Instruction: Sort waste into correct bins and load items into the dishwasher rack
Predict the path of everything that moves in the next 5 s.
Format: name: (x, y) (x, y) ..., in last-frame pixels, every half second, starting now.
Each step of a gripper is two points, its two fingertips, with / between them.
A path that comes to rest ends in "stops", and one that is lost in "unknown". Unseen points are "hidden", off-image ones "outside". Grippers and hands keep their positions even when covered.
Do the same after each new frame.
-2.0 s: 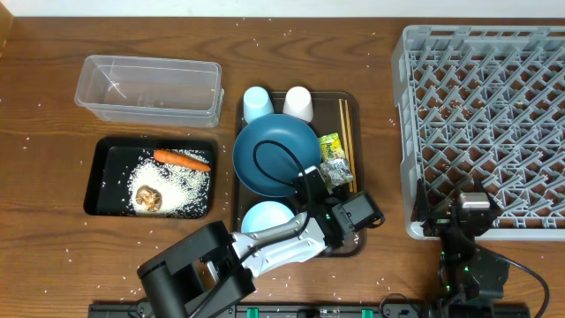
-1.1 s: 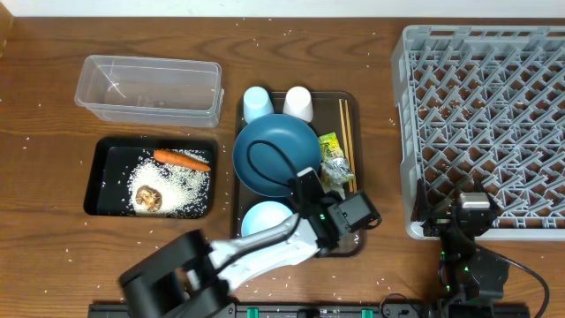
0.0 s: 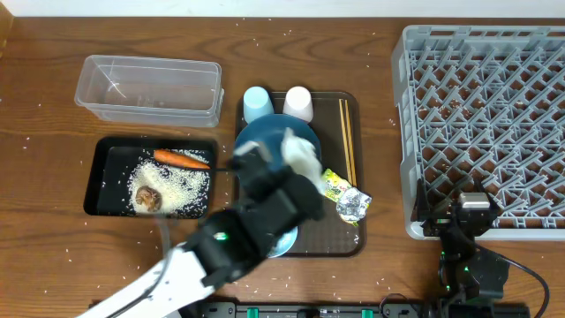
crumpled white napkin: (302, 159) (195, 89) (170, 58) (183, 83) (191, 98) stops
yellow foil wrapper: (343, 196) (343, 196) (343, 196) (343, 196) (343, 196) (343, 196) (343, 196) (343, 196) (343, 196) (347, 195) (343, 176)
robot's left gripper: (282, 166)/(283, 166) (178, 96)/(178, 95) (167, 74)/(169, 69) (145, 90)/(170, 56) (281, 120)/(325, 116) (319, 212)/(359, 198) (328, 226)/(361, 202) (328, 226)/(360, 203) (337, 221)/(352, 209) (345, 218)/(347, 217) (353, 209)/(354, 208)

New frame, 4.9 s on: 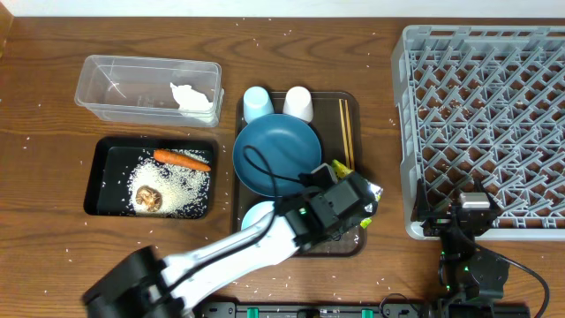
yellow foil wrapper: (357, 188) (290, 125) (150, 60) (146, 83) (151, 95) stops
robot's left gripper: (353, 211)/(354, 210) (281, 147)/(282, 147) (146, 69)/(146, 68) (138, 98)/(145, 75) (165, 86)/(177, 54) (185, 184)/(207, 150) (202, 231)/(234, 204) (152, 245)/(173, 202) stops
robot's right gripper: (421, 180)/(472, 179) (421, 180)/(472, 179) (421, 180)/(472, 179) (421, 180)/(472, 179) (421, 180)/(472, 179) (421, 180)/(472, 179) (421, 180)/(472, 179) (421, 180)/(472, 179) (413, 181)/(463, 176) (388, 212)/(403, 183) (390, 201)/(411, 175)

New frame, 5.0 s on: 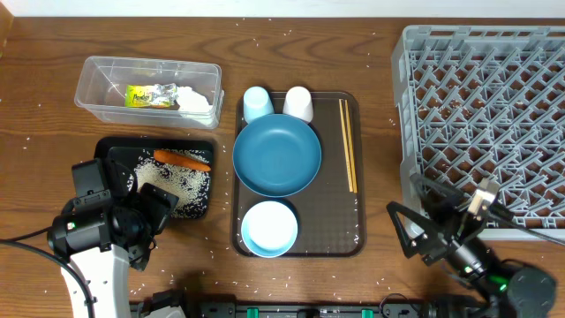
small light blue bowl: (269, 229) (269, 229) (269, 229) (269, 229) (271, 227) (275, 220) (289, 199) (330, 148) (481, 67) (477, 50) (481, 65)
robot's right gripper: (390, 201)/(411, 175) (357, 175)/(391, 160) (260, 225)/(291, 195) (248, 261)/(270, 233) (255, 257)/(269, 238) (259, 243)/(259, 243) (248, 236)/(248, 236) (322, 155)/(322, 155) (473, 62)/(473, 62) (477, 51)/(477, 51) (482, 62)/(482, 62)

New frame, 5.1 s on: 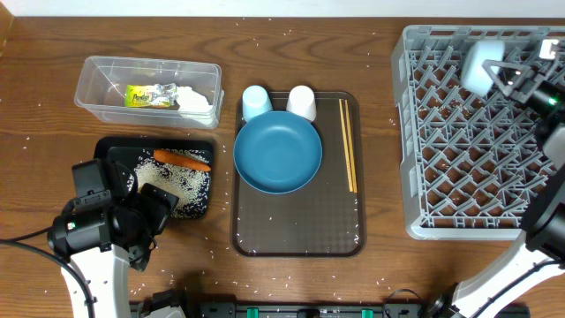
small light blue bowl: (482, 67) (477, 67) (471, 68) (474, 71) (490, 73) (491, 80) (493, 88) (493, 94) stops
robot's right gripper: (489, 63)/(489, 63) (505, 64)/(505, 64) (477, 59)/(477, 59) (476, 65)/(476, 65) (509, 67)/(508, 68) (536, 59)/(528, 66) (509, 32)/(498, 39) outside (410, 13)/(424, 43) (445, 35)/(490, 53) (284, 92)/(319, 72)

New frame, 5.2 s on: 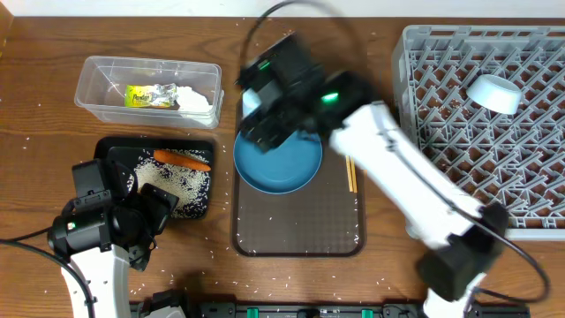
dark blue plate: (277, 152) (277, 152) (277, 152) (282, 153) (288, 158) (314, 151) (379, 131) (438, 123) (464, 128) (468, 122) (461, 119)
robot's right gripper: (242, 139)/(265, 118) (240, 184)/(254, 169) (252, 194)/(261, 183) (258, 191)/(262, 187) (264, 186)/(264, 186) (255, 170)/(255, 170) (368, 111)/(368, 111) (440, 107)/(440, 107) (461, 118)/(461, 118) (465, 111)/(465, 111) (454, 112)/(454, 112)

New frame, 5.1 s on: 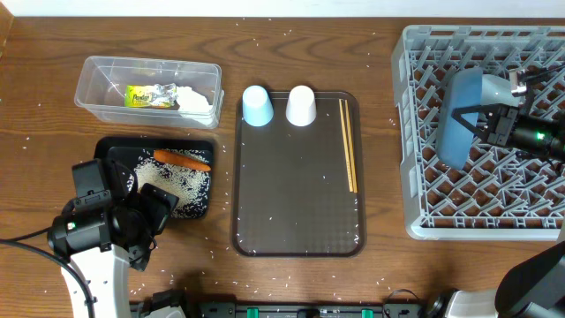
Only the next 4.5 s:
dark blue plate: (459, 118) (466, 122) (483, 132) (488, 152) (487, 157) stops
white cup: (301, 105) (301, 105) (301, 105) (301, 105) (301, 105) (301, 105) (301, 105) (301, 105) (306, 96) (311, 87)
robot's right gripper: (455, 112)/(455, 112) (463, 112)/(463, 112) (486, 123)/(508, 150) (513, 128)/(549, 159) (480, 118)/(518, 136) (350, 97)/(388, 91) (296, 99)/(333, 91) (283, 100)/(318, 91) (292, 106)/(312, 100) (310, 83)/(332, 79)

